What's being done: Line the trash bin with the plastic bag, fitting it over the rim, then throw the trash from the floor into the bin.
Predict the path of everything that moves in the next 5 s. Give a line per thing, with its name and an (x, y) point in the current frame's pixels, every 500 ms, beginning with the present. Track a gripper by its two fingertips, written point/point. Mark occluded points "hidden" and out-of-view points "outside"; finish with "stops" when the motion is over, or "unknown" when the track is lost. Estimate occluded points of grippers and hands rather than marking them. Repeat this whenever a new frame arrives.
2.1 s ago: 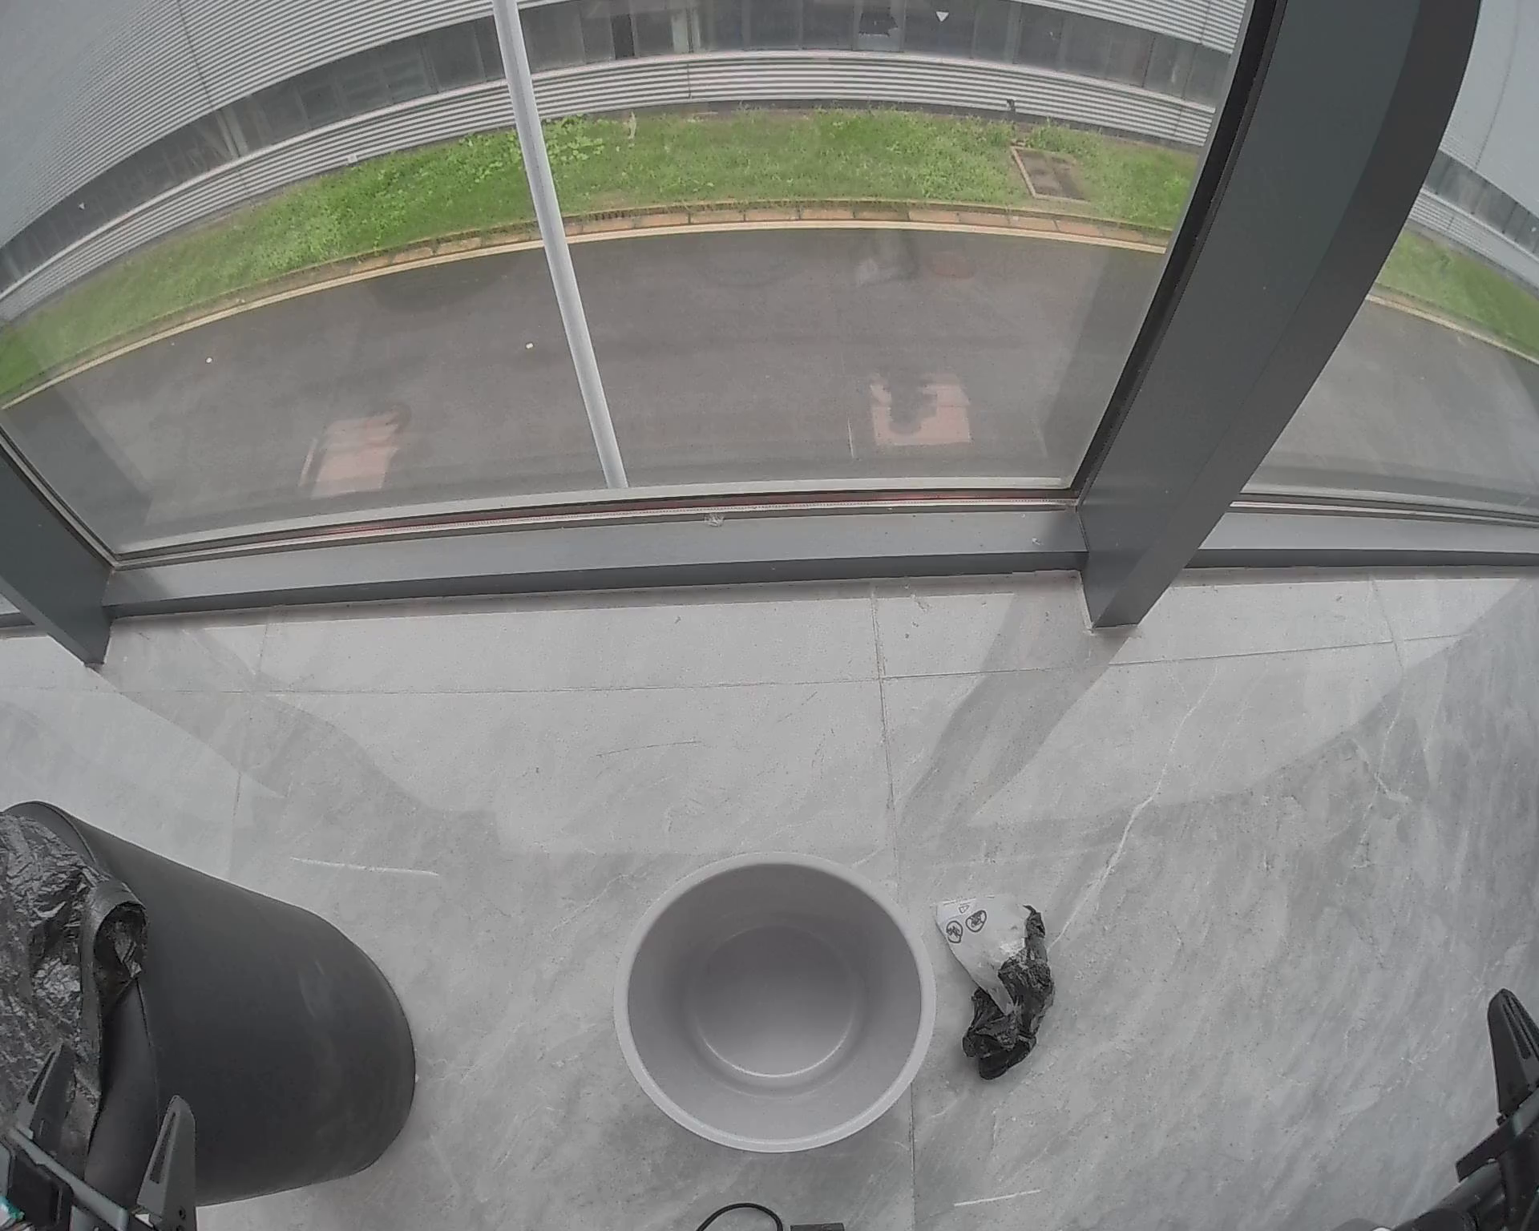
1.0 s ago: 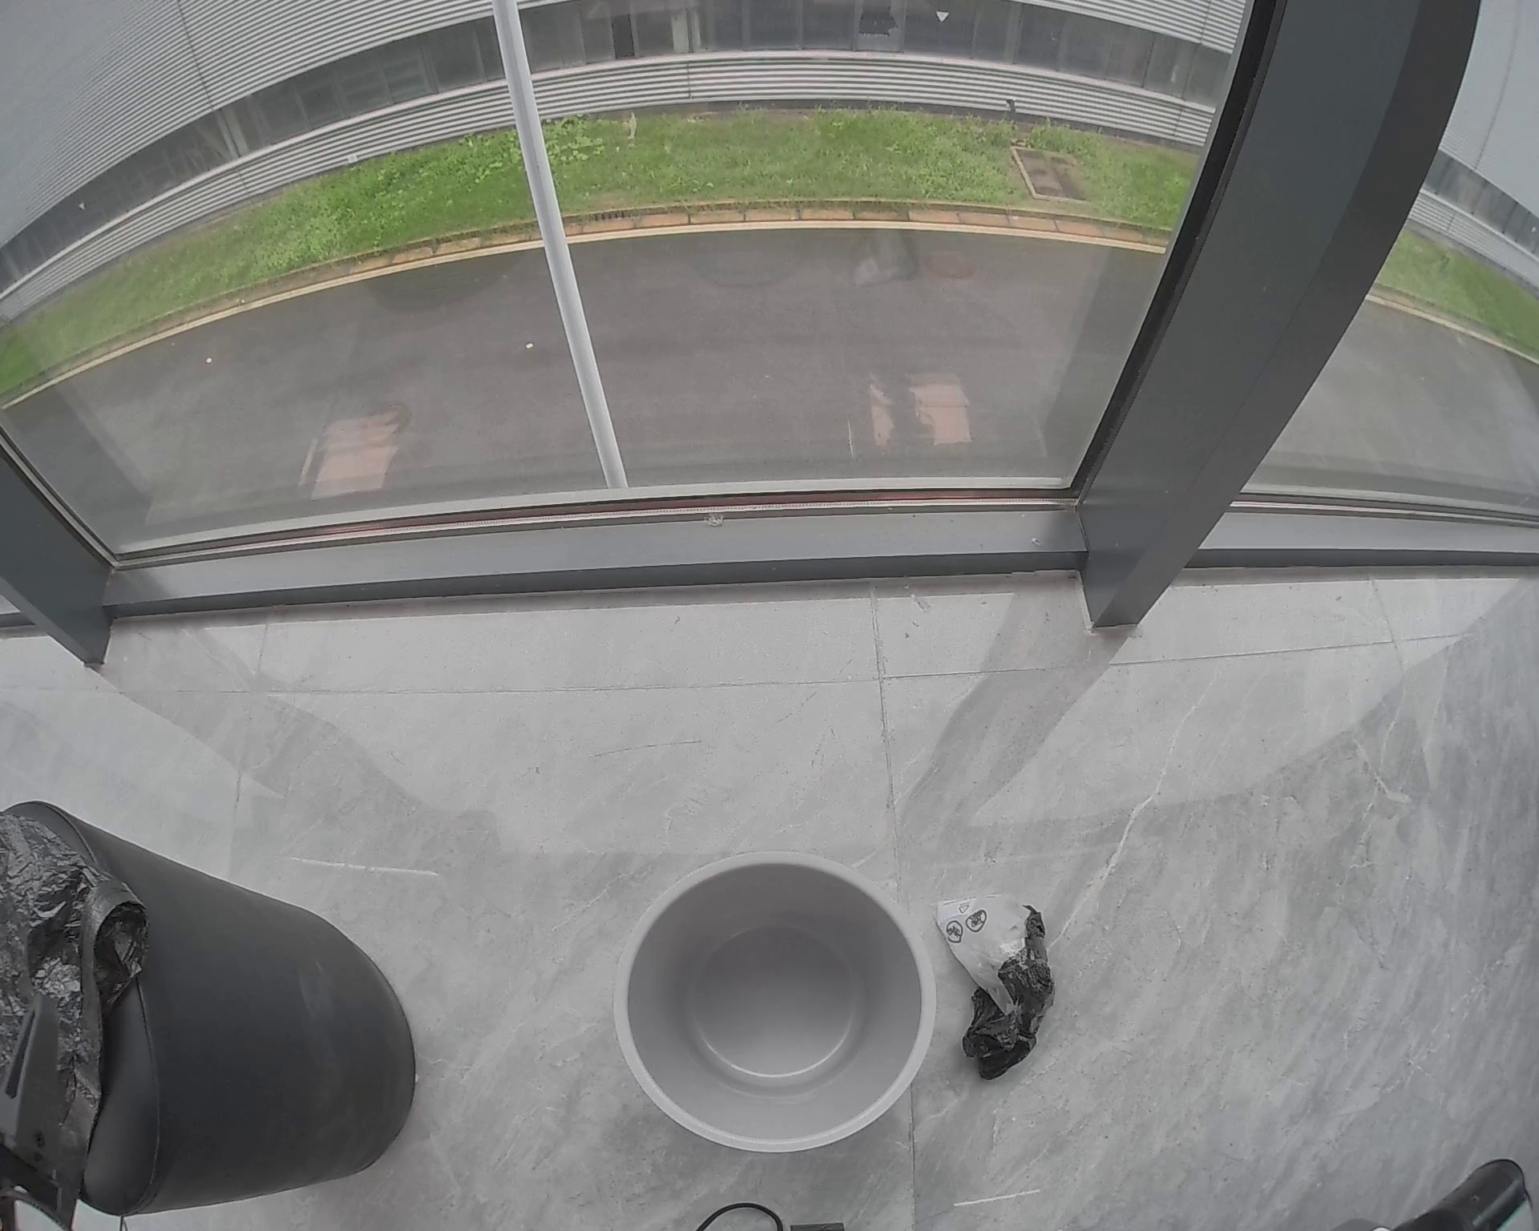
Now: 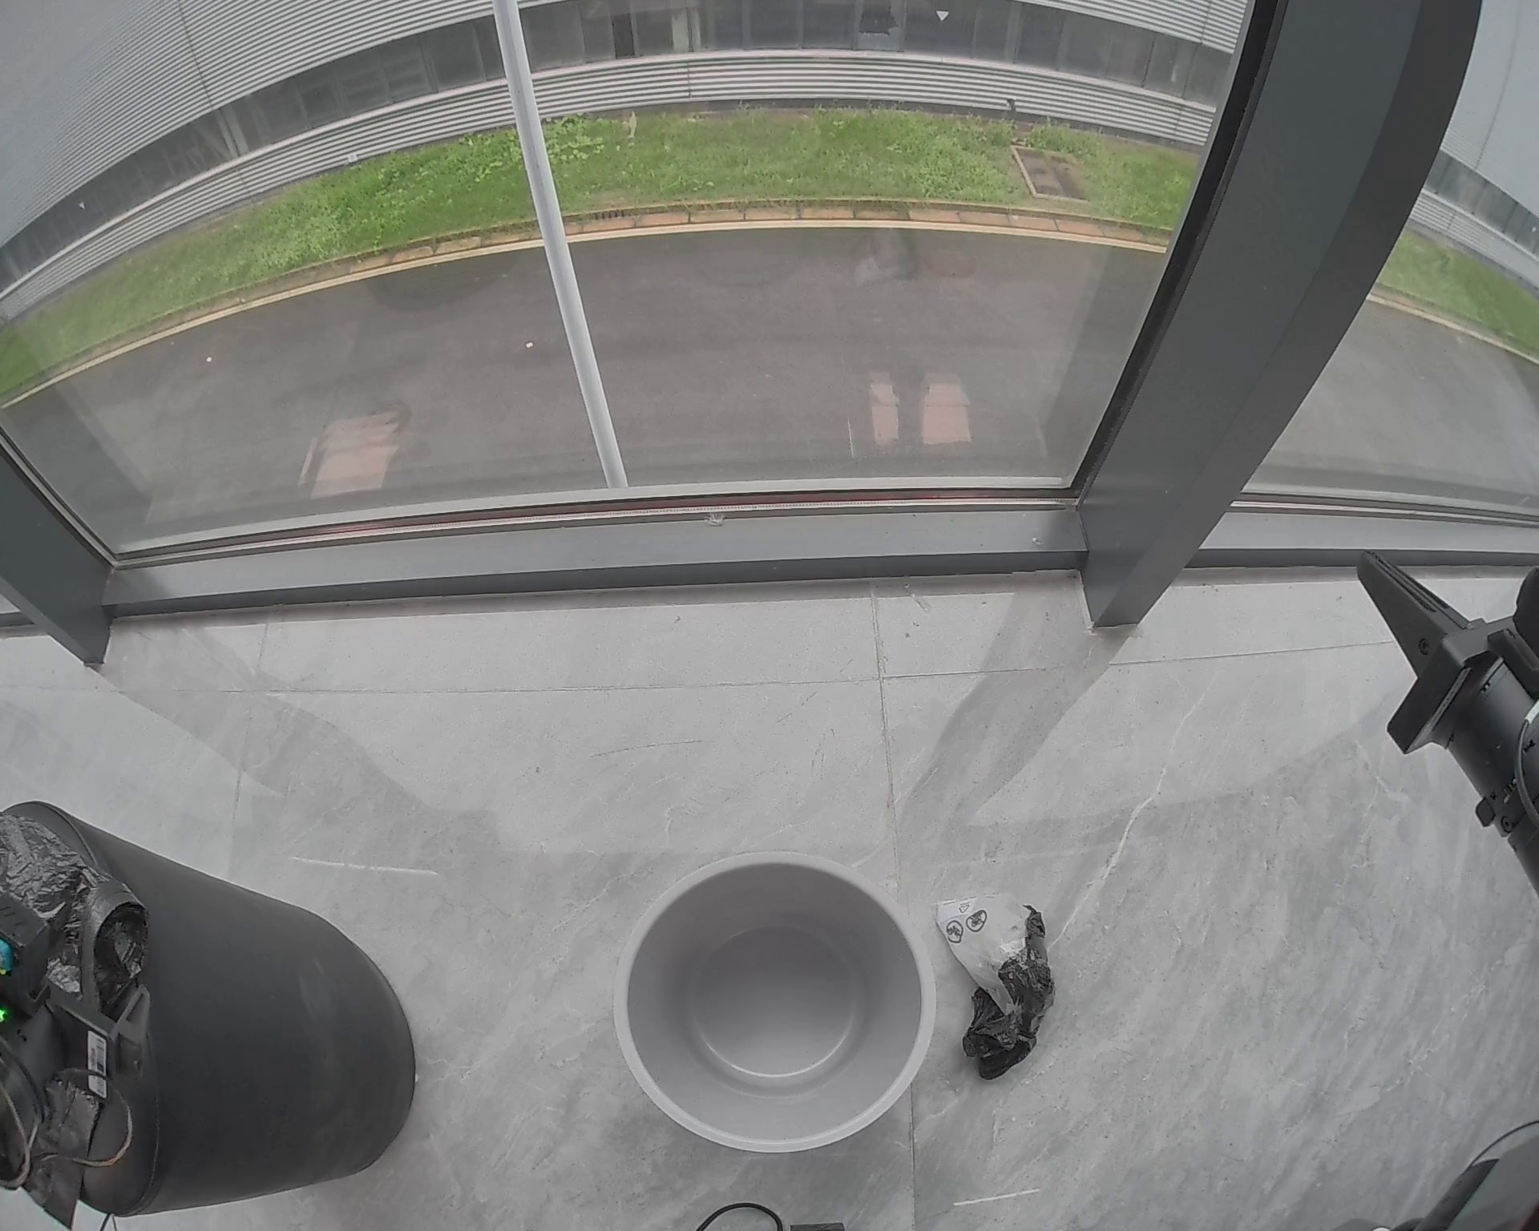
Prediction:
black plastic bag: (43, 991) (43, 991) (43, 991) (41, 991) (38, 980) (70, 887) (218, 753) (433, 659) (583, 541) (674, 465) (680, 474)
robot's left gripper: (22, 911)/(144, 993) (22, 870)/(138, 937) (21, 846)/(133, 903) (25, 849)/(117, 896) (76, 850)/(81, 851) (96, 692)/(99, 689) (245, 612)/(244, 603) (274, 520)/(271, 509) (538, 354)/(537, 341) (626, 290)/(626, 277) (638, 293)/(638, 280)
robot's right gripper: (1367, 561)/(1371, 561) (1347, 580)/(1351, 580) (1347, 581)/(1350, 581) (1347, 582)/(1350, 581) (1353, 575)/(1357, 574) (1359, 577)/(1362, 576) (1336, 619)/(1340, 618) (1222, 599)/(1227, 597) (761, 625)/(912, 564) (648, 844)/(822, 738) (639, 810)/(799, 732)

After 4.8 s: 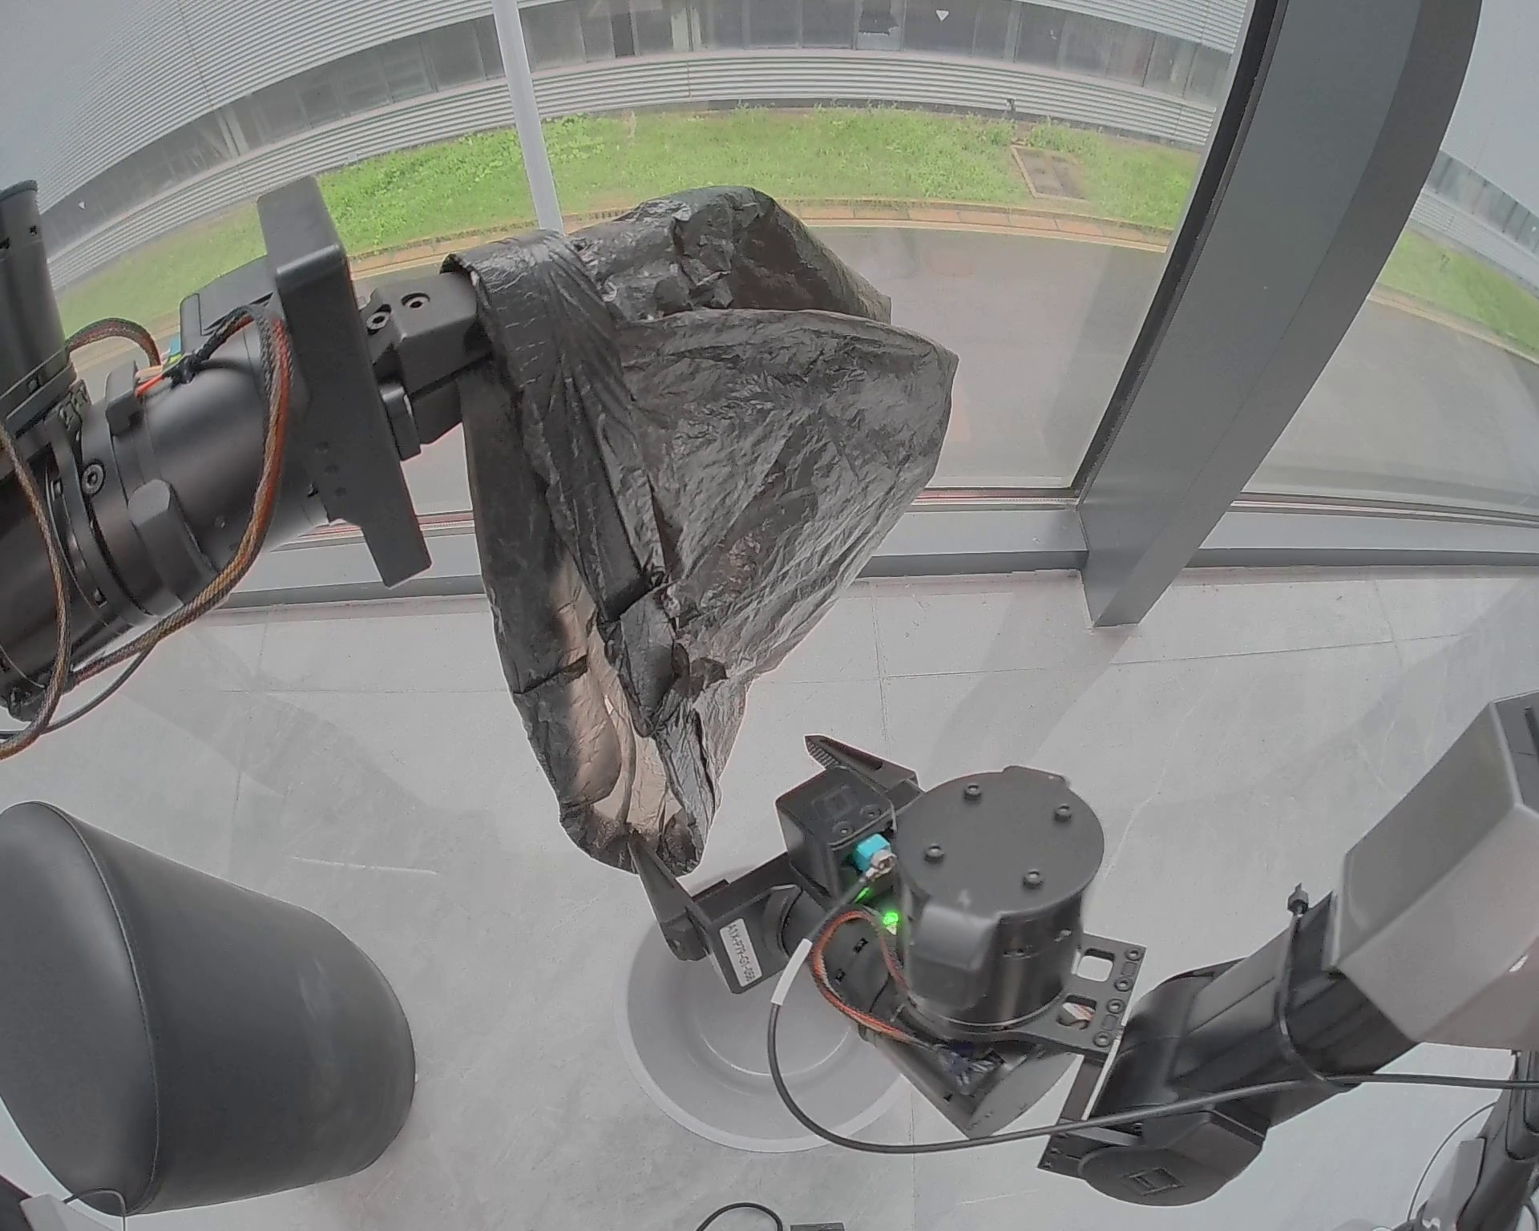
black plastic bag: (685, 476) (671, 471) (677, 474) (688, 471) (698, 496) (694, 577) (689, 658) (699, 760) (719, 877) (718, 936) (695, 957)
robot's left gripper: (637, 293)/(638, 280) (639, 294)/(639, 281) (653, 300)/(654, 287) (661, 309)/(662, 296) (661, 308)/(662, 295) (640, 311)/(641, 299) (612, 355)/(613, 344) (556, 490)/(558, 481) (522, 693)/(524, 685) (502, 770)/(504, 763) (518, 808)/(521, 802)
robot's right gripper: (643, 835)/(809, 746) (654, 791)/(804, 721) (640, 775)/(788, 711) (634, 758)/(786, 696) (711, 732)/(717, 729) (762, 795)/(768, 792) (800, 888)/(806, 884) (837, 989)/(843, 985) (882, 1063)/(887, 1059) (893, 1058)/(898, 1053) (826, 1057)/(831, 1054)

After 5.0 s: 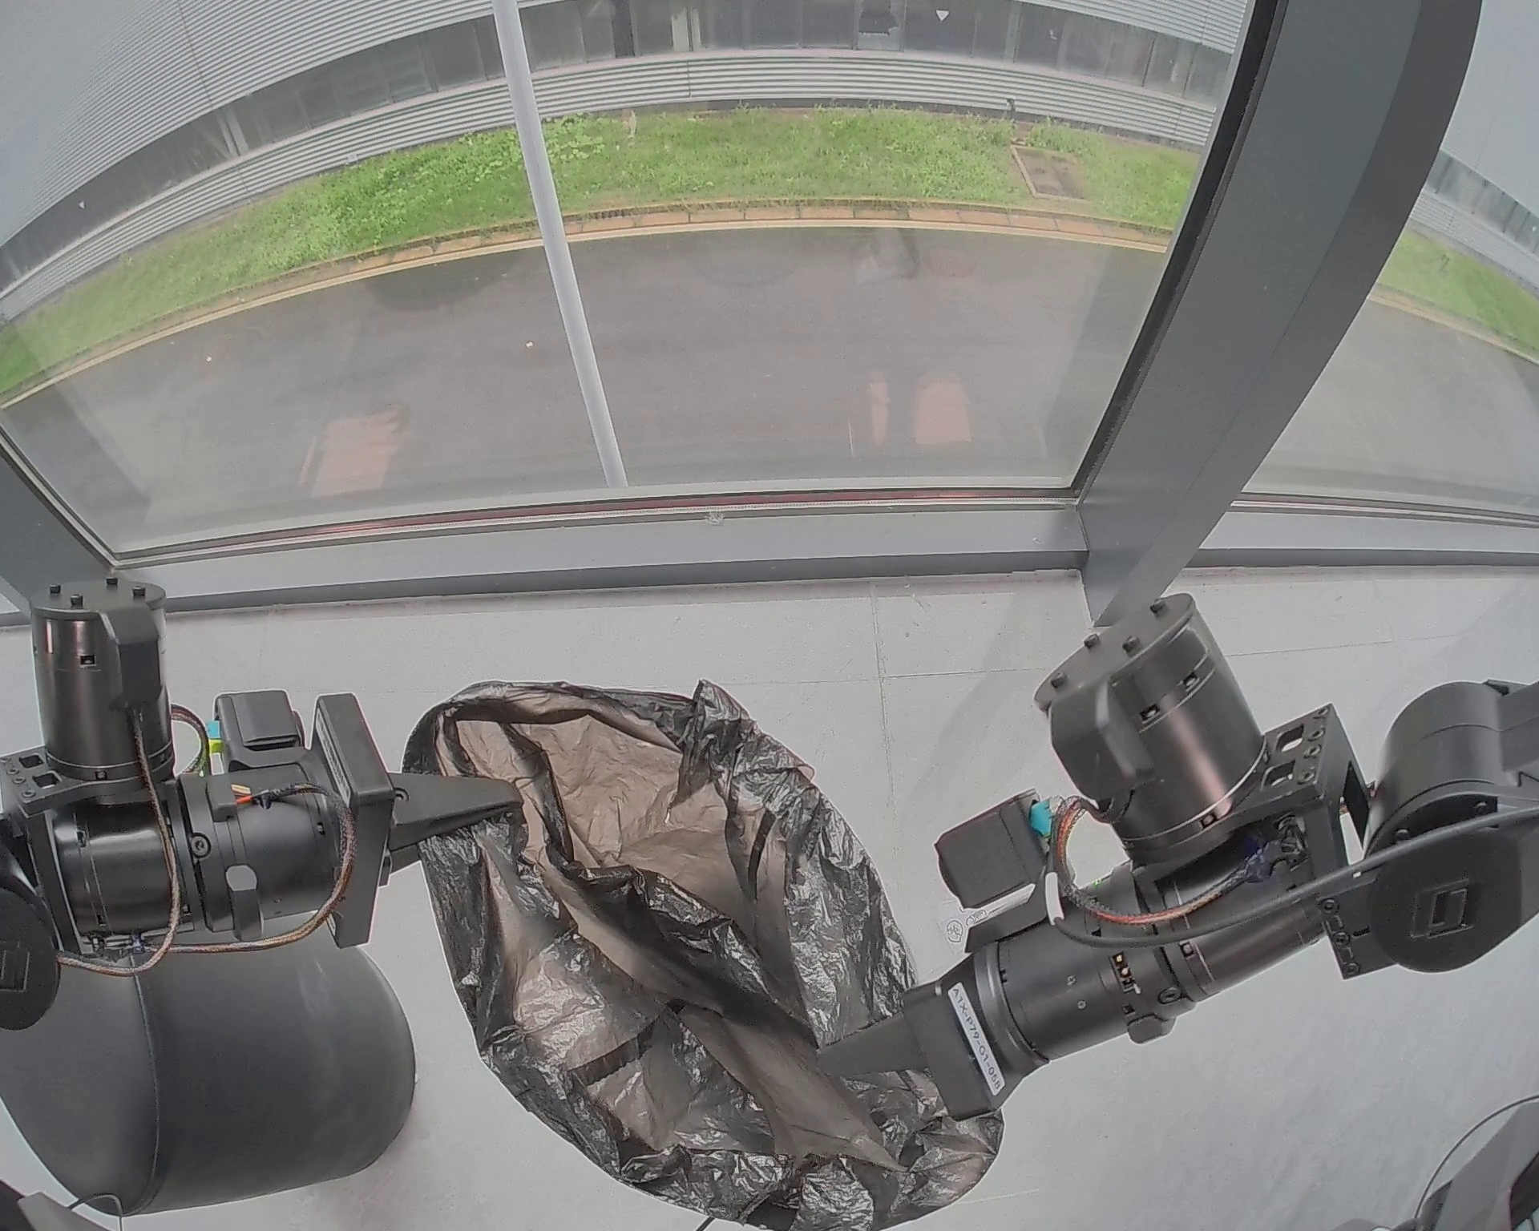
black plastic bag: (695, 957) (714, 953) (721, 954) (720, 958) (714, 959) (707, 958) (715, 965) (747, 986) (777, 1005) (789, 1001) (794, 987)
robot's left gripper: (518, 808)/(521, 802) (558, 841)/(560, 836) (601, 889)/(604, 885) (618, 911)/(621, 907) (577, 890)/(580, 887) (568, 895)/(571, 892) (614, 954)/(618, 952) (677, 1019)/(681, 1017) (681, 1026)/(685, 1024) (685, 1024)/(688, 1022) (693, 1013)/(696, 1011)
robot's right gripper: (826, 1057)/(831, 1054) (854, 1024)/(859, 1021) (834, 993)/(838, 990) (802, 978)/(807, 976) (731, 948)/(735, 945) (737, 951)/(741, 948) (790, 999)/(794, 997) (844, 1041)/(847, 1038) (890, 1005)/(894, 1002) (911, 996)/(916, 994) (931, 973)/(935, 970)

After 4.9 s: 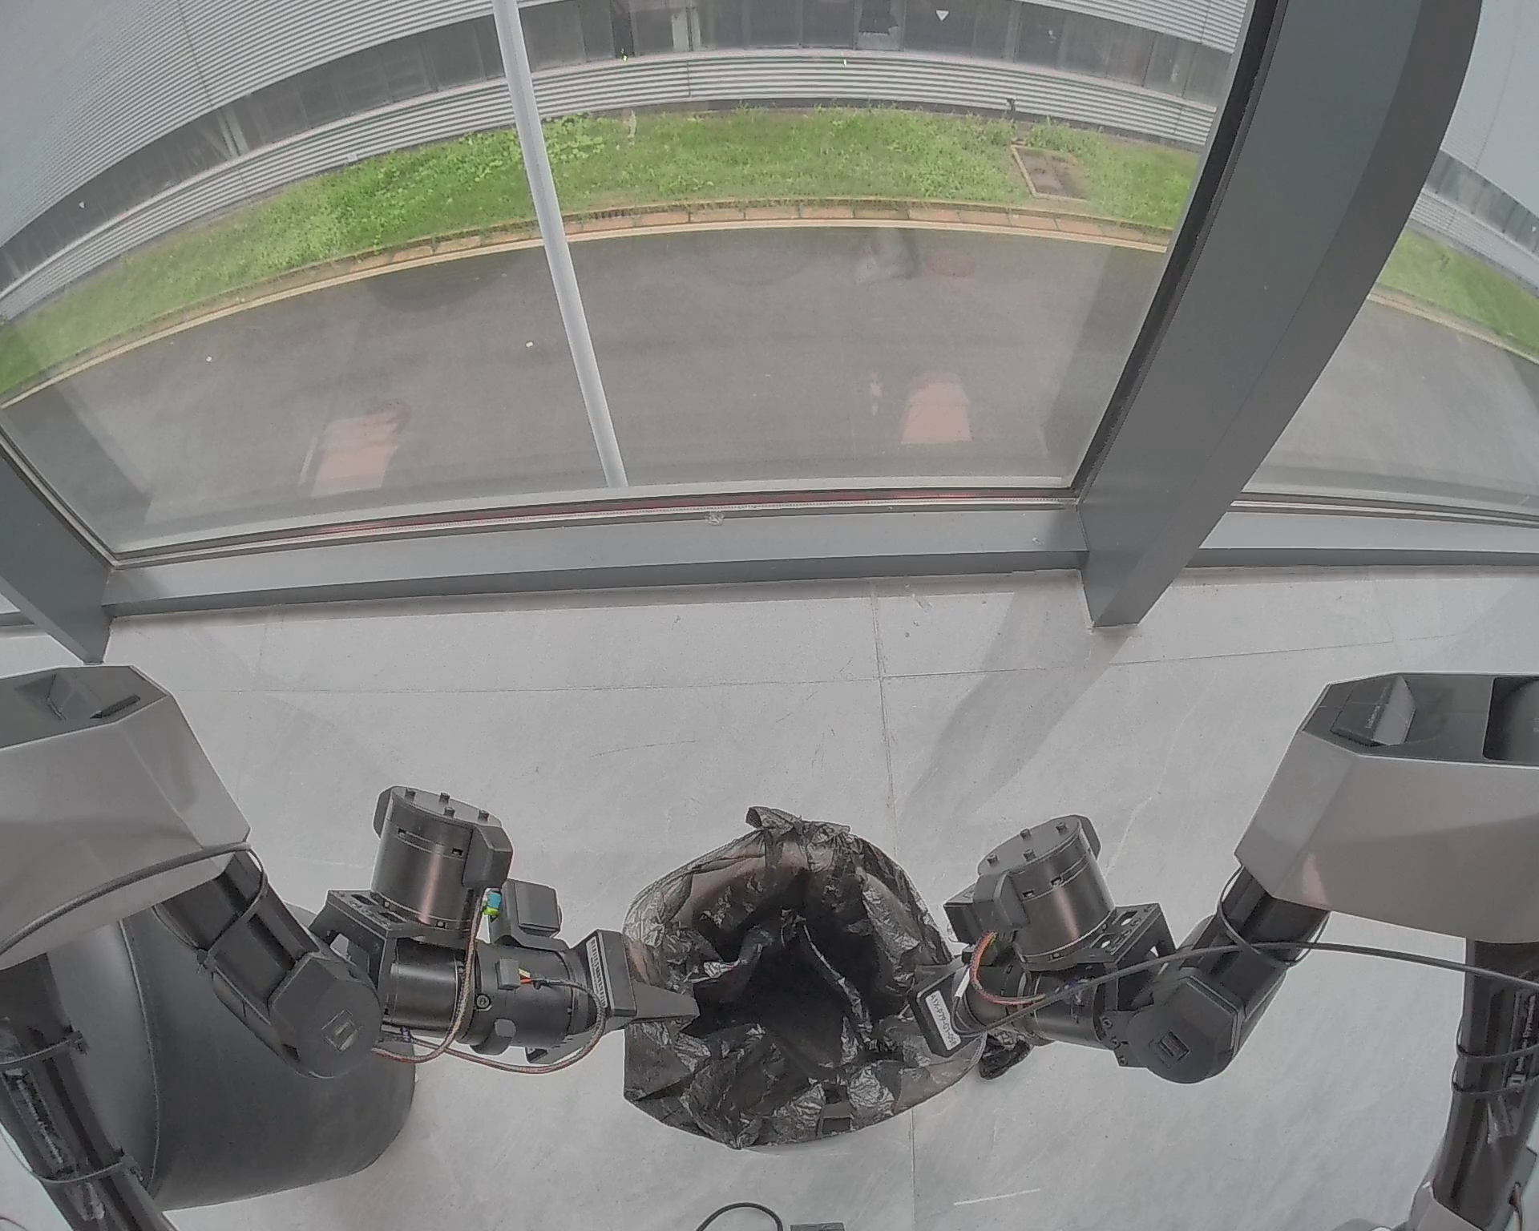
robot's right gripper: (922, 971)/(926, 968) (954, 977)/(958, 974) (969, 977)/(973, 974) (967, 968)/(972, 965) (930, 1017)/(1022, 956) (920, 984)/(1027, 918) (840, 906)/(954, 836) (764, 867)/(872, 801) (744, 853)/(853, 790) (732, 903)/(841, 830) (741, 857)/(850, 793)

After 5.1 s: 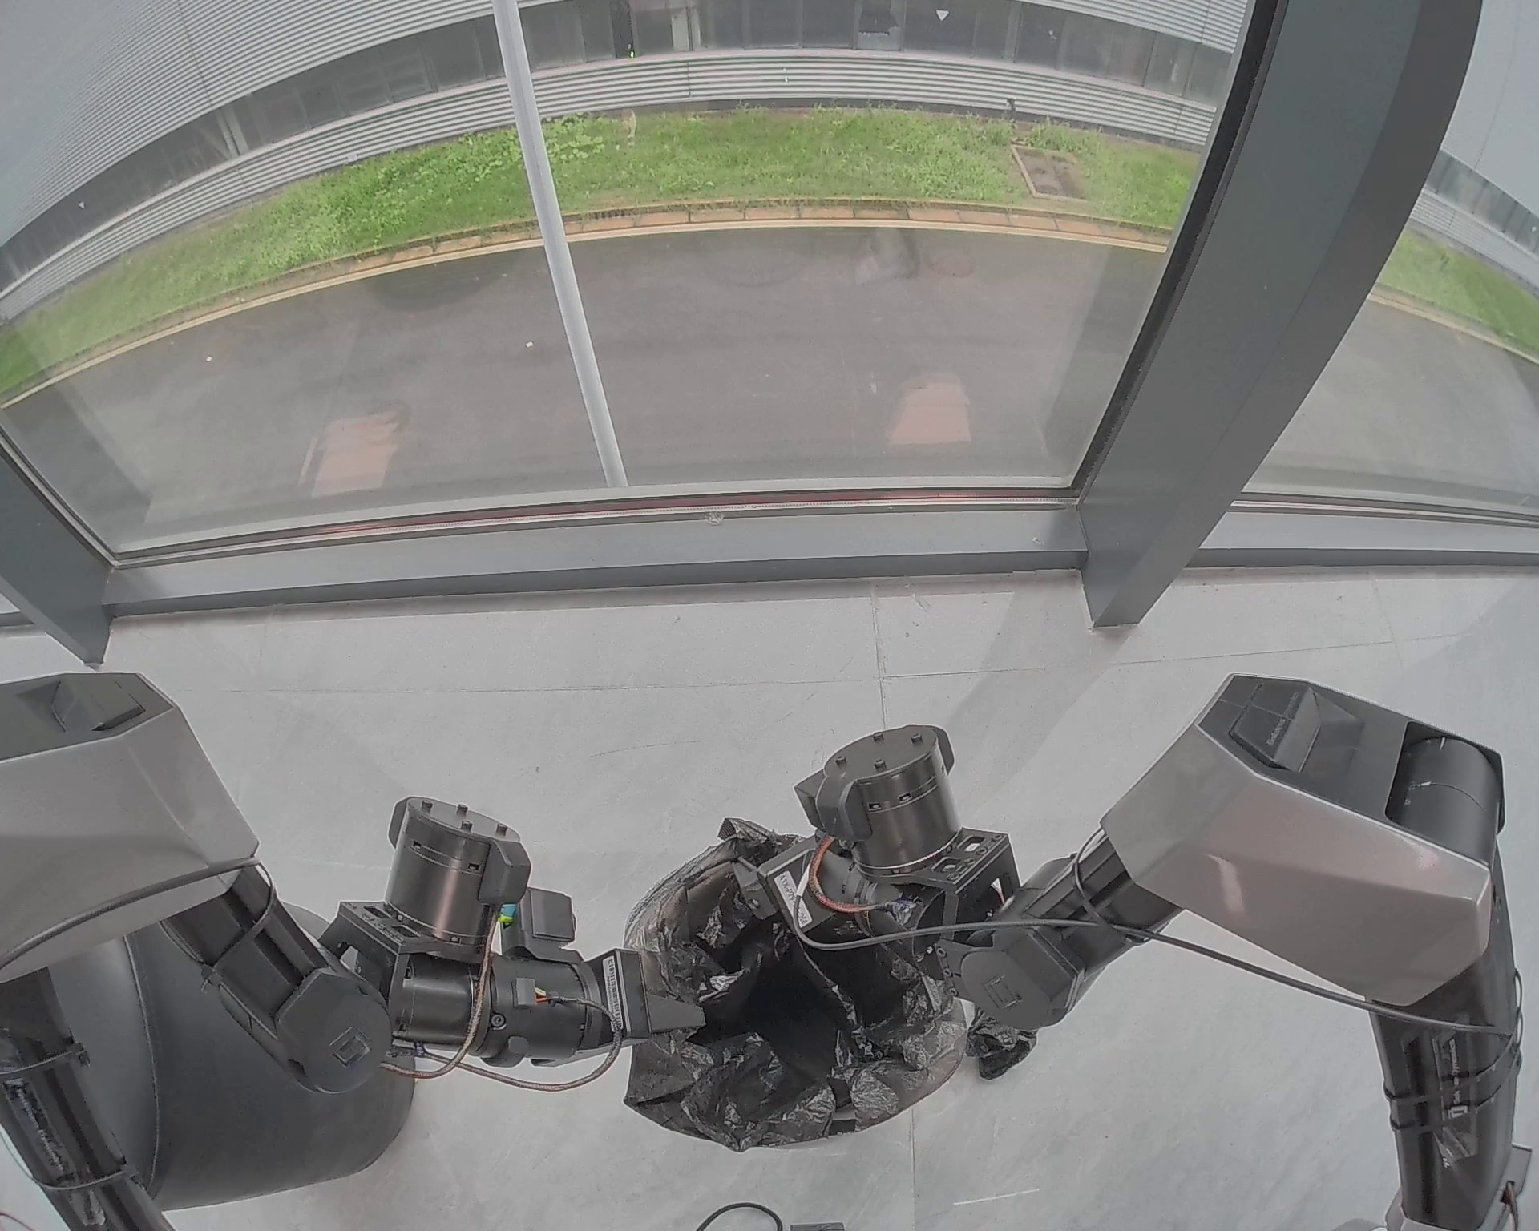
robot's left gripper: (698, 1023)/(702, 1021) (707, 986)/(711, 984) (702, 993)/(706, 992) (693, 1004)/(712, 999) (644, 1001)/(739, 981) (596, 1001)/(701, 994) (561, 1012)/(672, 1014) (542, 1007)/(657, 1014) (512, 982)/(625, 986) (503, 987)/(611, 990) (534, 1001)/(640, 1006)

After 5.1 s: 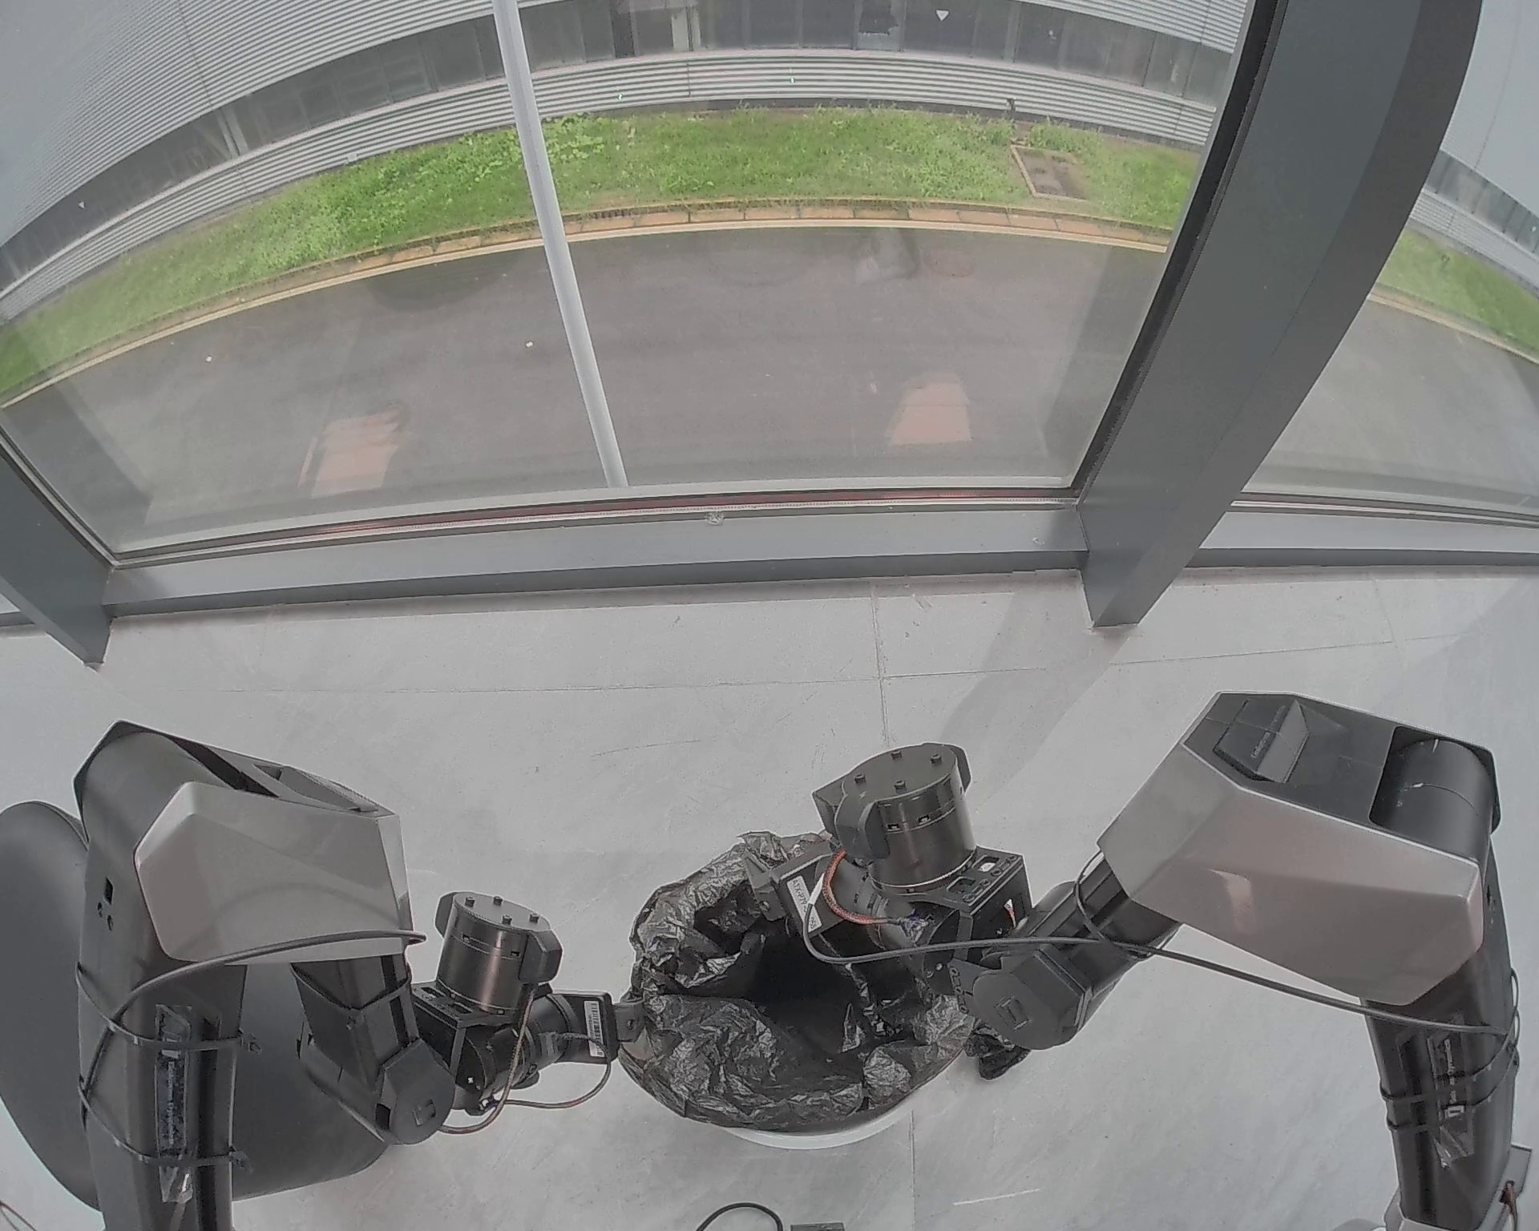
robot's right gripper: (754, 855)/(865, 797) (773, 859)/(884, 801) (817, 948)/(927, 878) (809, 1096)/(903, 999) (786, 1111)/(873, 1016) (776, 1125)/(860, 1036) (796, 1184)/(875, 1092) (793, 1187)/(870, 1094) (791, 1176)/(870, 1085) (823, 1209)/(899, 1115) outside/(910, 1135)

